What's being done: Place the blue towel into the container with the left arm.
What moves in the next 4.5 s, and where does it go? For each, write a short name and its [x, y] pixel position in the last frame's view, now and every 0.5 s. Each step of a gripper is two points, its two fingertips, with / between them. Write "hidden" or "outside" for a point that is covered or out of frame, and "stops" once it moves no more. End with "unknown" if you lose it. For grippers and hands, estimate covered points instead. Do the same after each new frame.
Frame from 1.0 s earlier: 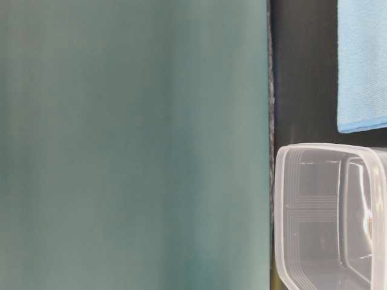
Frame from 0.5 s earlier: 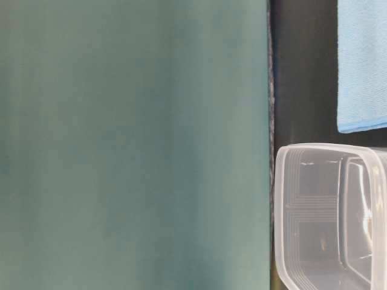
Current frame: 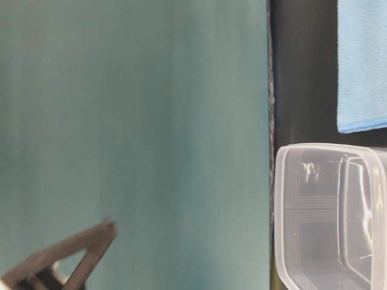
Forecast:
blue towel: [364, 64] [364, 64] [364, 64] [366, 62] [316, 52] [277, 98] [253, 177] [261, 223] [311, 224] [350, 225]
black robot gripper: [111, 221]/[117, 231] [211, 94]/[215, 103] [351, 40]/[355, 50] [385, 34]/[386, 43] [303, 32]/[305, 40] [251, 89]/[253, 98] [230, 184]/[233, 194] [193, 237]/[196, 247] [136, 234]/[138, 243] [92, 232]/[94, 240]

